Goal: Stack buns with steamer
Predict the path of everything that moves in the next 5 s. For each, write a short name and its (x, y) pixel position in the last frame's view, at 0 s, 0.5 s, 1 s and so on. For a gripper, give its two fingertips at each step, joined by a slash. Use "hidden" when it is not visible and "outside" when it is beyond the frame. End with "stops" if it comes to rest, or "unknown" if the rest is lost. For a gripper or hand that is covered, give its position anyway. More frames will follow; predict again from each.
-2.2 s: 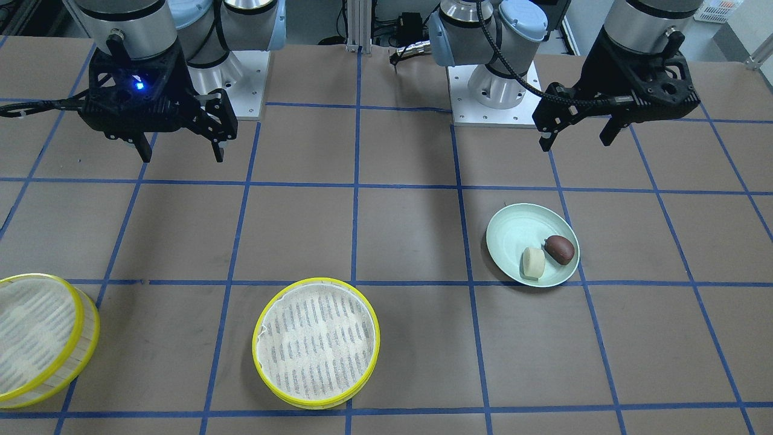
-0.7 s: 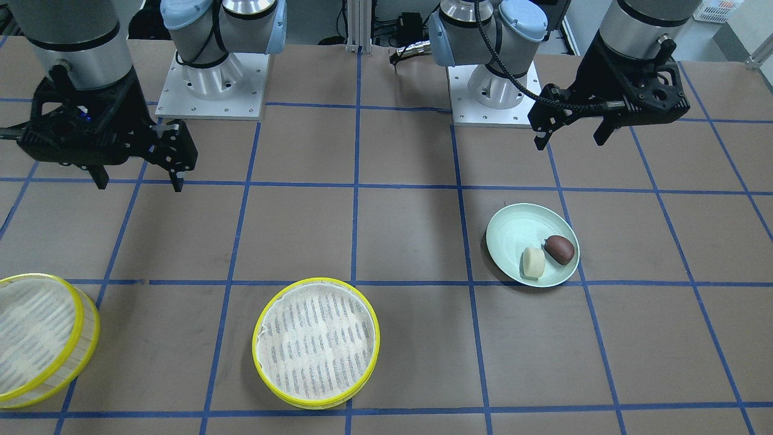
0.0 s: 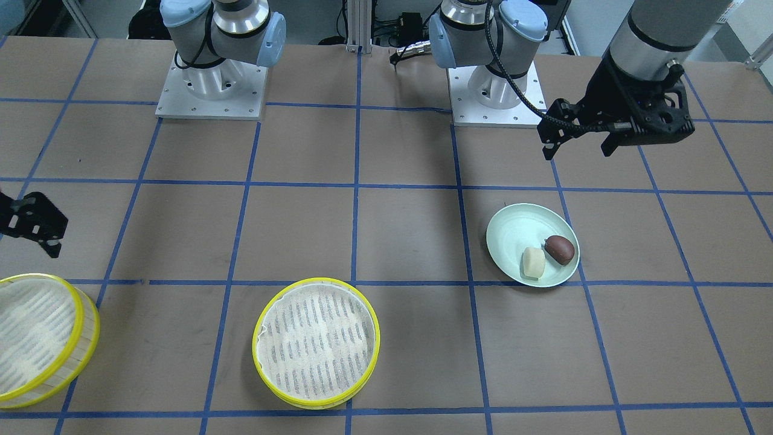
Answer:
white bun: (533, 262) (533, 262) (533, 262) (533, 262) (533, 262) (537, 266) (512, 295) (466, 323) (417, 332) (368, 342) (362, 349)
yellow-rimmed steamer tray: (27, 340) (27, 340) (27, 340) (27, 340) (27, 340) (27, 336) (21, 328) (21, 324) (41, 321) (61, 318) (105, 317)
robot's left gripper: (594, 162)/(543, 164) (596, 215)/(548, 213) (577, 255)/(534, 246) (556, 270)/(520, 261) (542, 274)/(517, 267) (530, 274)/(525, 273) (532, 295)/(528, 295) (461, 331)/(458, 331) (393, 346)/(391, 346) (364, 343)/(361, 344) (367, 342)/(354, 344)
robot's right gripper: (53, 253)/outside outside outside outside outside outside outside outside outside outside (31, 307)/(25, 307)

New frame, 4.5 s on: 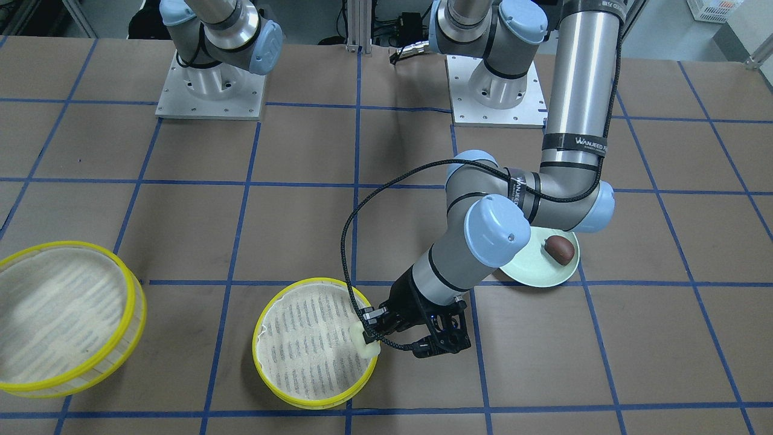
white bun: (368, 342) (362, 349) (358, 354) (358, 354) hidden hidden hidden hidden hidden hidden hidden
yellow-rimmed steamer tray: (60, 318) (105, 317) (157, 317) (227, 318) (290, 324) (311, 337) stops
robot's left gripper: (364, 343)/(361, 344) (367, 342)/(354, 344) (384, 338)/(344, 344) (454, 337)/(409, 344) (556, 305)/(512, 312) (575, 275)/(537, 279) (562, 265)/(527, 269) (563, 262)/(528, 266) (561, 254)/(526, 259) (549, 252)/(532, 254) (552, 261)/(544, 262)
robot's right gripper: outside (30, 307)/(24, 307) (76, 305)/(69, 304) (153, 299)/(147, 298) (222, 304)/(217, 303) (249, 319)/(244, 318) (254, 317)/(250, 315) stops

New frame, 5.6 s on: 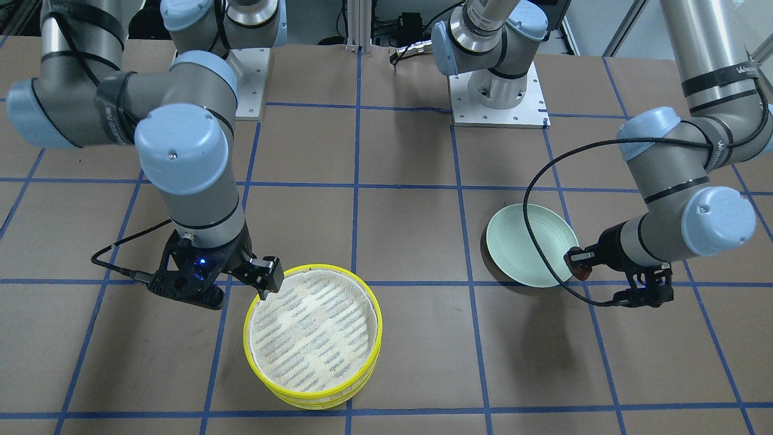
brown bun: (579, 265) (542, 298) (483, 304) (421, 307) (362, 309) stops
robot's left gripper: (570, 269)/(564, 270) (542, 295)/(536, 297) (449, 315)/(443, 317) (377, 303)/(371, 303) (358, 308)/(352, 309) (364, 311)/(345, 315) (375, 304)/(331, 311) (409, 302)/(360, 303) (520, 273)/(466, 268) (590, 206)/(533, 203) (591, 166)/(535, 166)
robot's right gripper: (261, 294)/(215, 282) (244, 224)/(181, 221) (243, 181)/(178, 182) (248, 175)/(184, 179) stops

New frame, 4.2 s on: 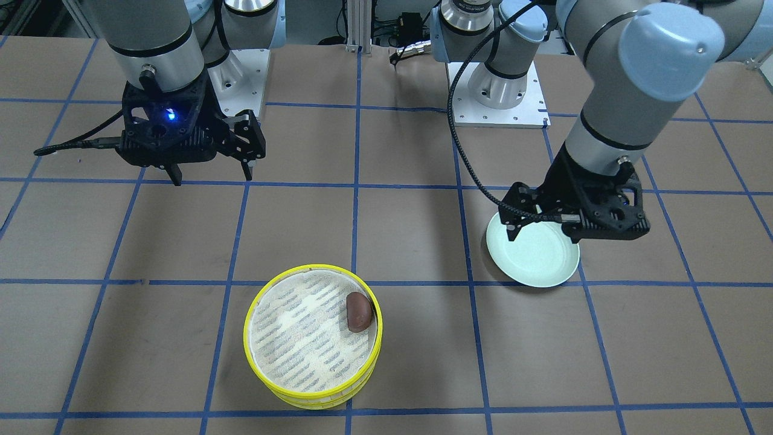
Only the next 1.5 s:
robot's left gripper: (561, 245)/(506, 242) (592, 182)/(535, 180) (588, 161)/(532, 161) (581, 163)/(527, 161)

